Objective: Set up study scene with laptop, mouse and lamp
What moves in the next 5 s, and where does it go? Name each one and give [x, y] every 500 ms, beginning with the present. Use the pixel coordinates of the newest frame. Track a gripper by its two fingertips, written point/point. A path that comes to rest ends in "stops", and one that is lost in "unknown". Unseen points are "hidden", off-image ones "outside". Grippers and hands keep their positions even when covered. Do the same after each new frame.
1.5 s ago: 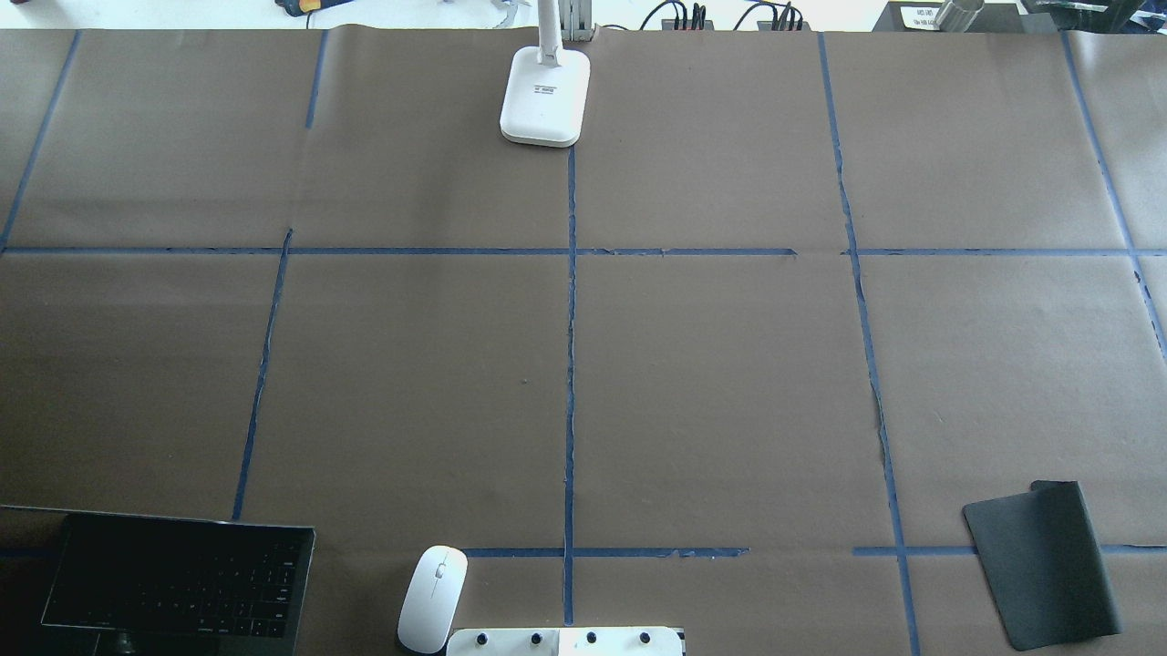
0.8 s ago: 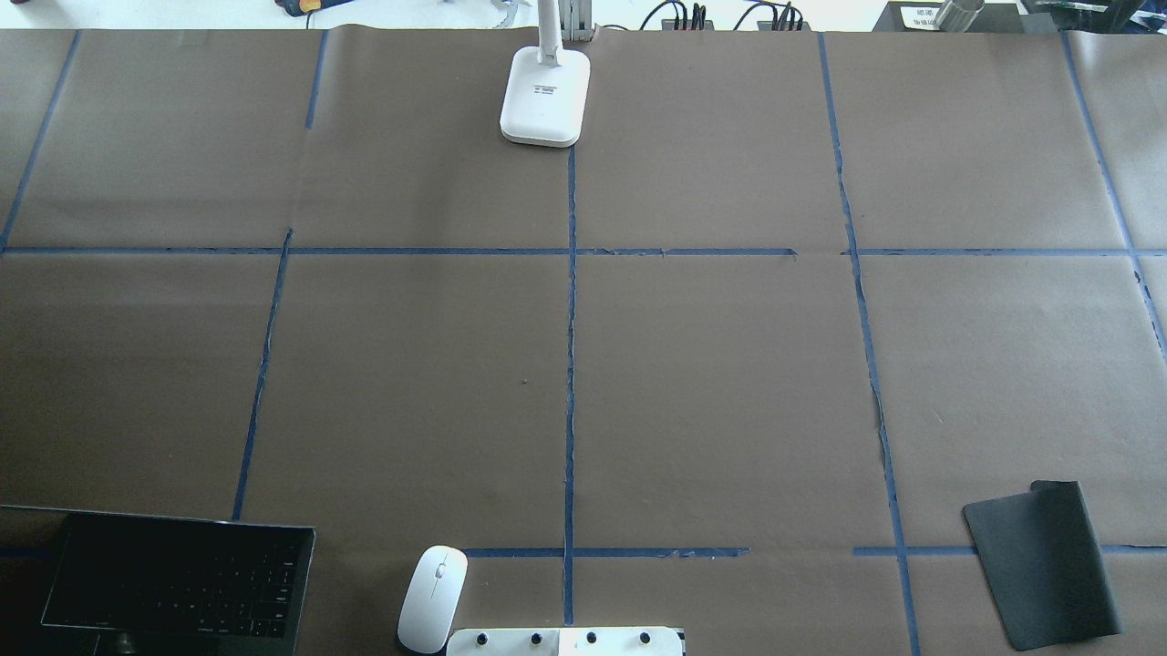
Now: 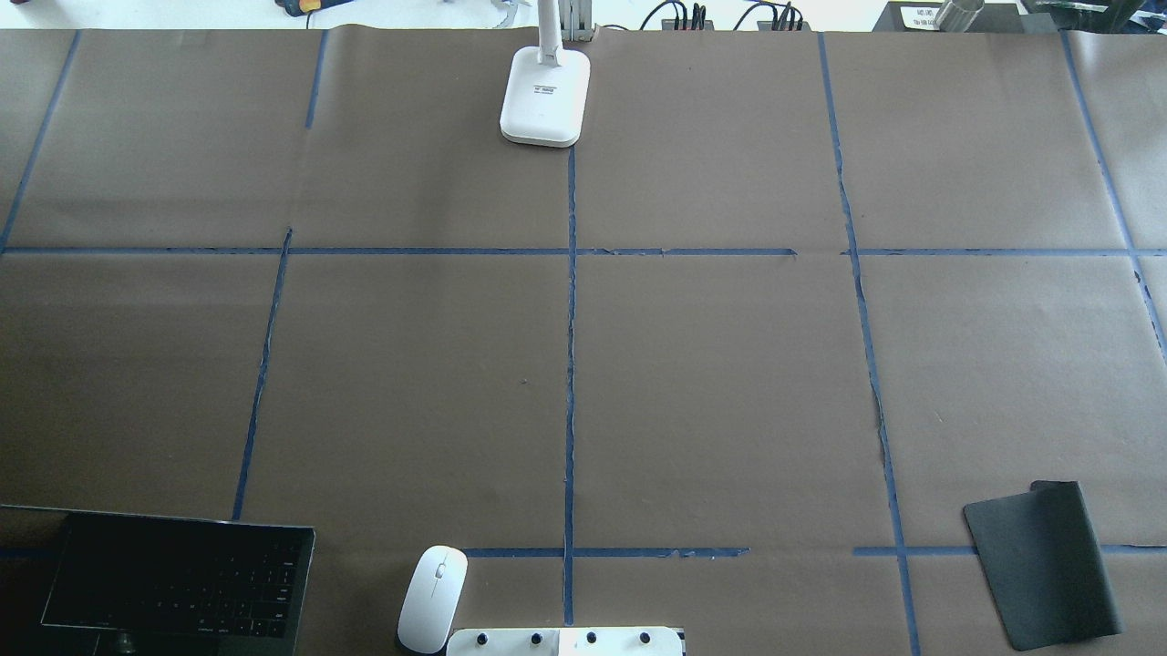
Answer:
robot's left gripper: outside outside outside outside outside outside outside/[3, 379] outside/[45, 400] [12, 516]/[69, 424] [29, 541]/[83, 448] [46, 561]/[95, 467]

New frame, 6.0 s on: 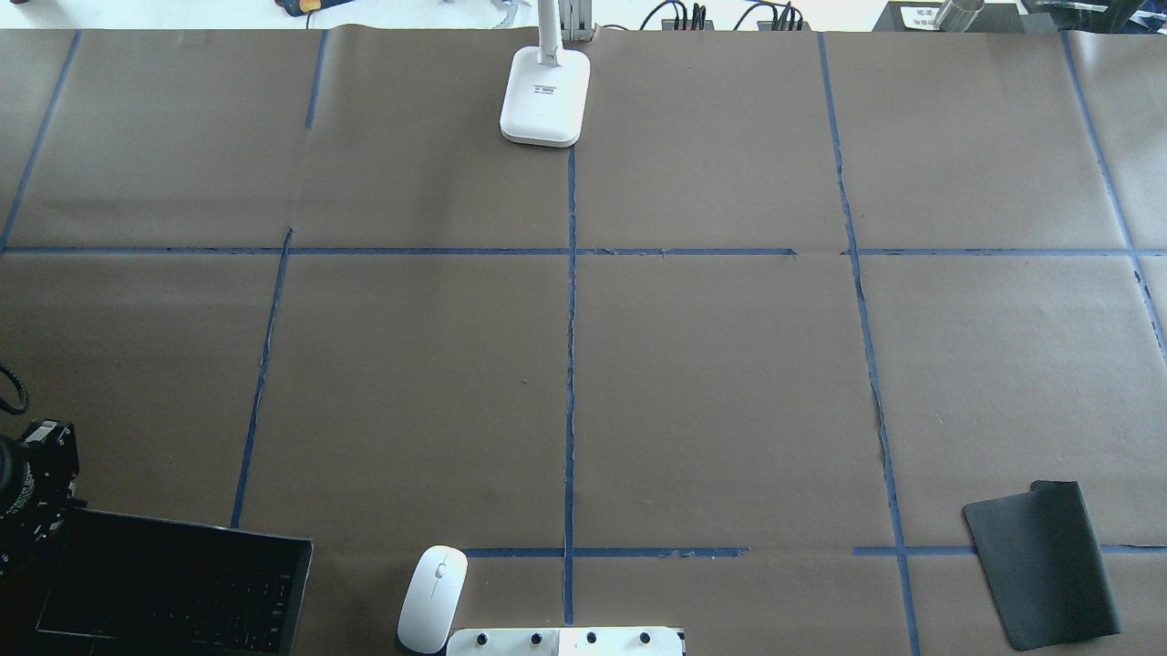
gray open laptop: [157, 614] [137, 587] [184, 453] [245, 345] [343, 277] [437, 273] [496, 302] [524, 308] [532, 315] [534, 313] [536, 305]
robot's left gripper: [67, 516]/[71, 506] [35, 485]/[37, 480] [79, 358]/[81, 353] [184, 228]/[185, 224] [289, 157]/[290, 153] [392, 164]/[392, 160] [471, 193]/[471, 189] [513, 202]/[513, 198] [526, 211]/[526, 208] [528, 212]/[528, 208] [525, 203]/[525, 199]

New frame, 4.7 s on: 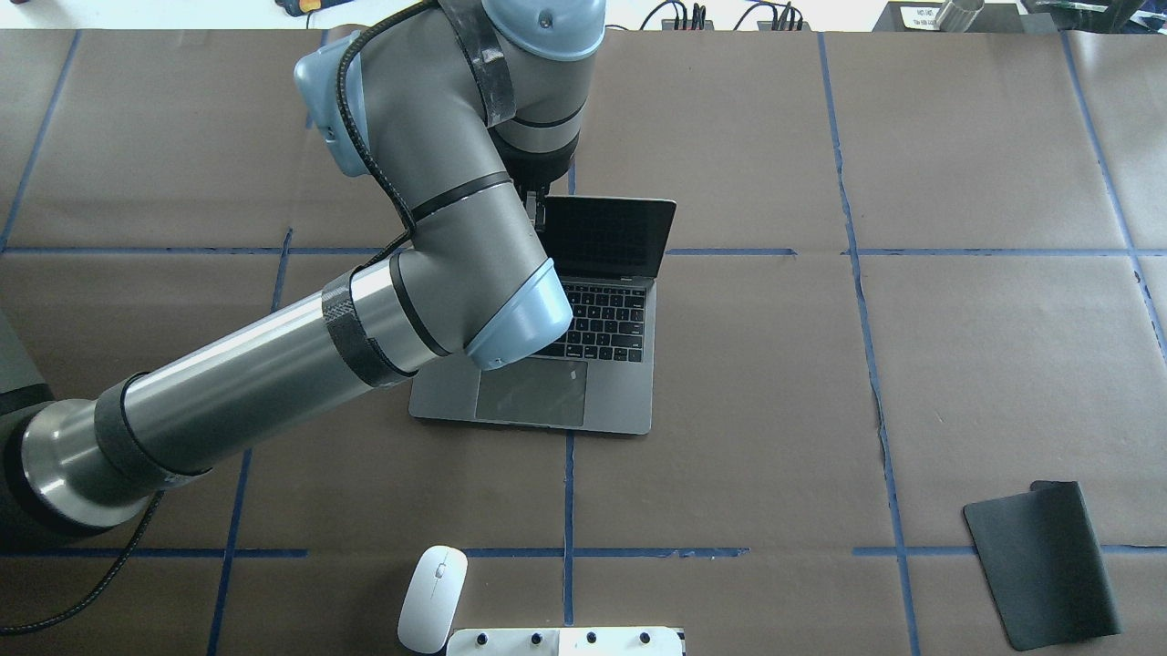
robot's left gripper: [528, 209]/[529, 205] [522, 198]/[522, 195] [521, 203]/[521, 179] [525, 221]/[531, 146] [463, 251]/[489, 173] [324, 320]/[383, 246] [250, 356]/[331, 298] [256, 376]/[342, 326] [272, 404]/[361, 360] [277, 415]/[367, 374] [281, 422]/[371, 381]
robot's right gripper: outside outside outside outside outside outside [1130, 292]/outside [1051, 408]/[1123, 414] [1023, 490]/[1096, 495] [1049, 527]/[1125, 530] [1061, 543]/[1138, 545]

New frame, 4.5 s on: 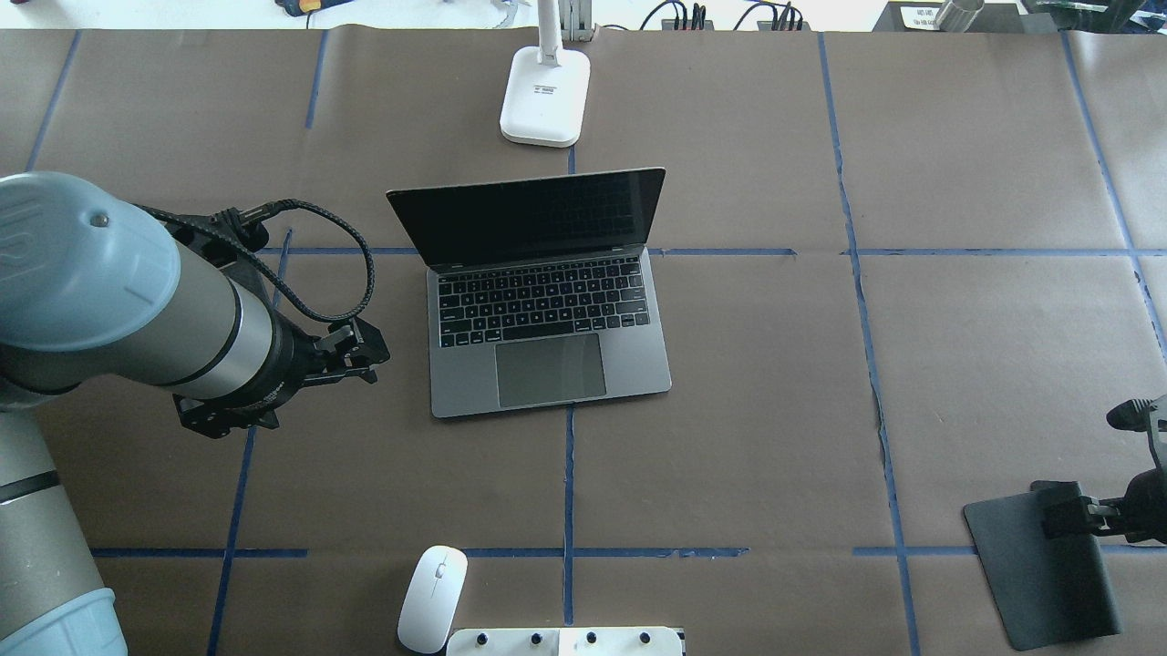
dark mouse pad: [1043, 567] [1043, 567] [1043, 566] [1035, 561] [988, 528] [889, 452] [817, 400] [769, 349] [752, 324] [744, 315] [738, 308]
robot's left gripper: [278, 416]/[367, 374] [281, 422]/[371, 382] [283, 423]/[372, 383] [284, 423]/[373, 384] [286, 427]/[375, 388] [282, 429]/[371, 390] [281, 428]/[369, 390] [281, 427]/[369, 389] [281, 427]/[370, 389] [281, 427]/[370, 389] [283, 443]/[373, 414]
robot's right gripper: [1050, 528]/[1126, 531] [1062, 543]/[1138, 546] [1066, 549]/[1124, 550] [1085, 547]/[1086, 547] [1034, 513]/[1035, 513] [936, 438]/[937, 438] [852, 387]/[853, 387] [806, 336]/[807, 336] [785, 300]/[786, 300] [770, 295]/[783, 296] [789, 262]/[838, 271]

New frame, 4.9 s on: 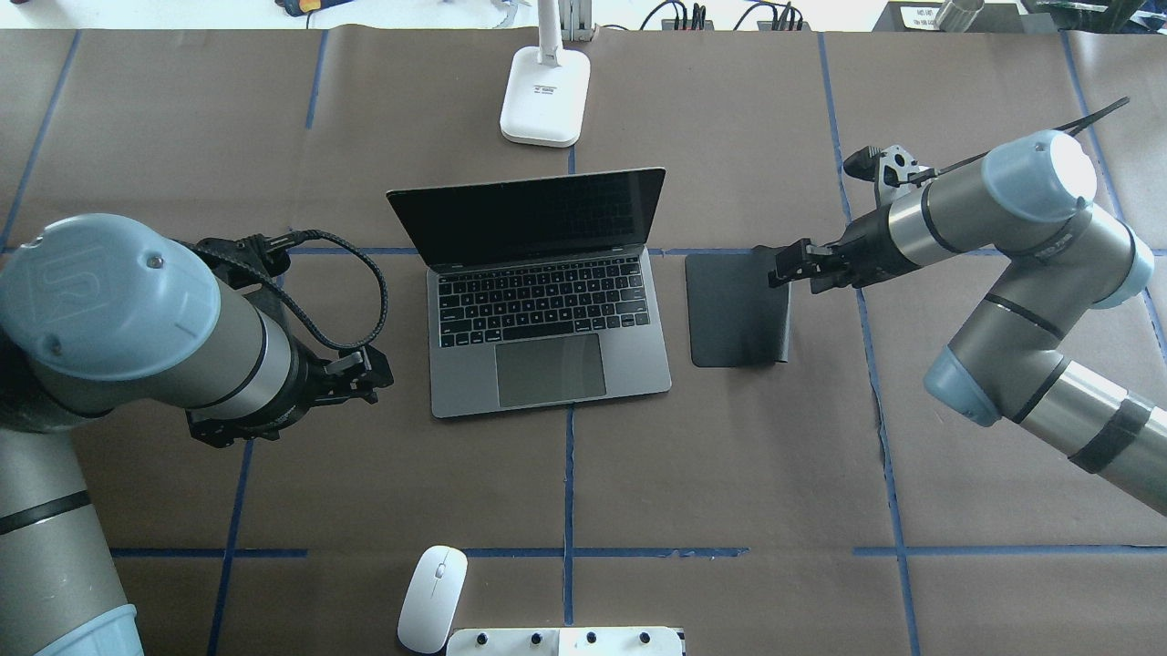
white computer mouse: [432, 598] [432, 598] [432, 598] [433, 598] [435, 598] [435, 597] [433, 596] [431, 595] [425, 581] [459, 516] [567, 443]
robot's left gripper: [280, 431]/[370, 398] [302, 503]/[389, 486] [332, 584]/[417, 583] [391, 602]/[468, 606] [408, 598]/[482, 602] [405, 591]/[480, 595] [402, 590]/[476, 593] [411, 588]/[463, 590] [403, 577]/[454, 578] [427, 504]/[480, 505] [543, 427]/[595, 424]
robot's right gripper: [776, 279]/[815, 284] [830, 226]/[887, 243] [885, 210]/[947, 216] [963, 193]/[1030, 186] [982, 191]/[1051, 182] stops

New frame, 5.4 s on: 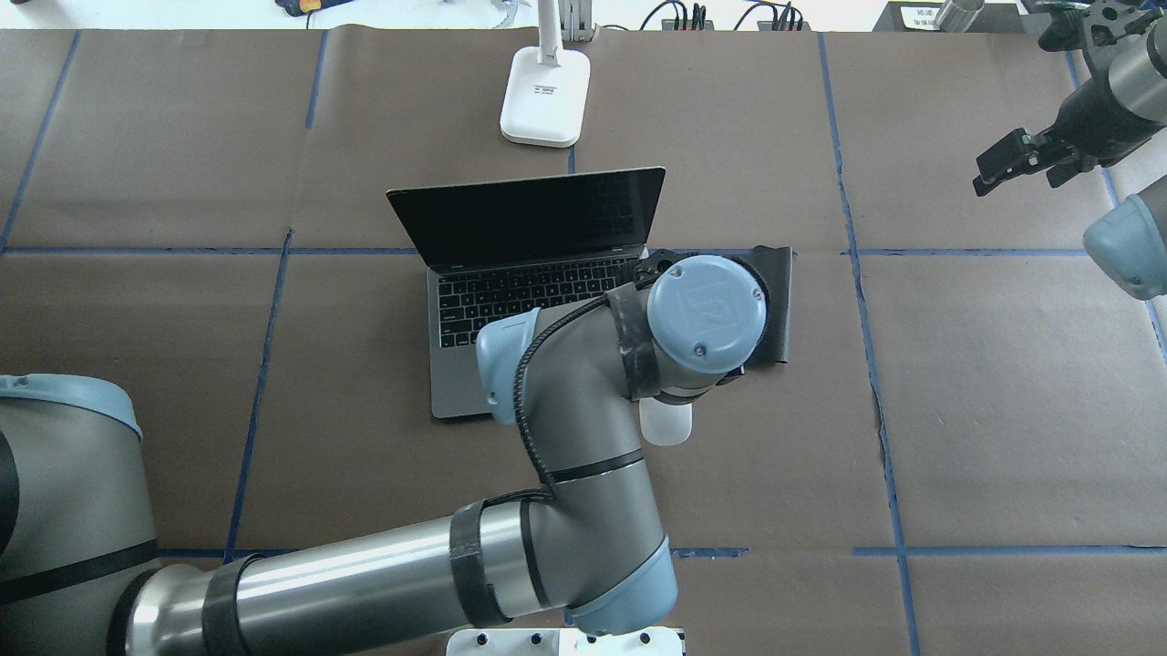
white computer mouse: [666, 399] [729, 356] [737, 337] [740, 324] [744, 310] [739, 310] stops
robot's left gripper: [635, 391]/[685, 384] [700, 350]/[748, 342] [711, 332]/[758, 323] [717, 316]/[762, 307] [722, 304]/[767, 295] [710, 298]/[776, 283] [687, 286]/[756, 268] [563, 326]/[636, 315] [398, 334]/[477, 333] [198, 302]/[279, 316] outside/[23, 279]
robot's right gripper: [980, 190]/[1049, 181] [979, 190]/[1048, 182] [977, 190]/[1046, 182] [976, 190]/[1046, 181] [976, 188]/[1047, 180] [977, 188]/[1047, 180] [980, 191]/[1050, 182] [992, 193]/[1063, 184] [1065, 204]/[1137, 189] outside outside

